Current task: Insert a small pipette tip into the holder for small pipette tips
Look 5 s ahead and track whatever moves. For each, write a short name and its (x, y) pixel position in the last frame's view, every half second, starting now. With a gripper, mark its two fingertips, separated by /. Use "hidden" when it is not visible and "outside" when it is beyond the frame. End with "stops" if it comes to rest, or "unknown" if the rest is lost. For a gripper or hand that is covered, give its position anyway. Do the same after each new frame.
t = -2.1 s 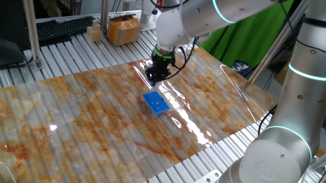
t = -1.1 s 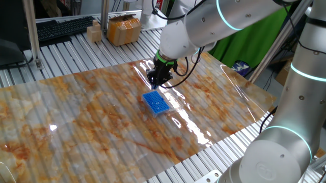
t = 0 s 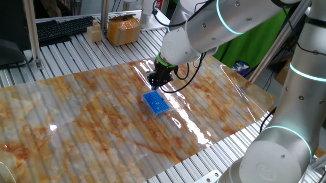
gripper: (153, 89)/(154, 89) (153, 89)/(154, 89) (153, 90)/(154, 90) (153, 91)/(154, 91) (153, 92)/(154, 92) (154, 93)/(154, 93) (154, 94)/(155, 94) (154, 95)/(155, 95) stops

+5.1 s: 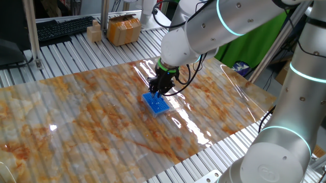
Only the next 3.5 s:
gripper: (153, 96)/(157, 97) (153, 96)/(157, 97) (153, 96)/(157, 97) (159, 94)/(161, 94) (161, 94)/(161, 94) (164, 96)/(164, 96) stops

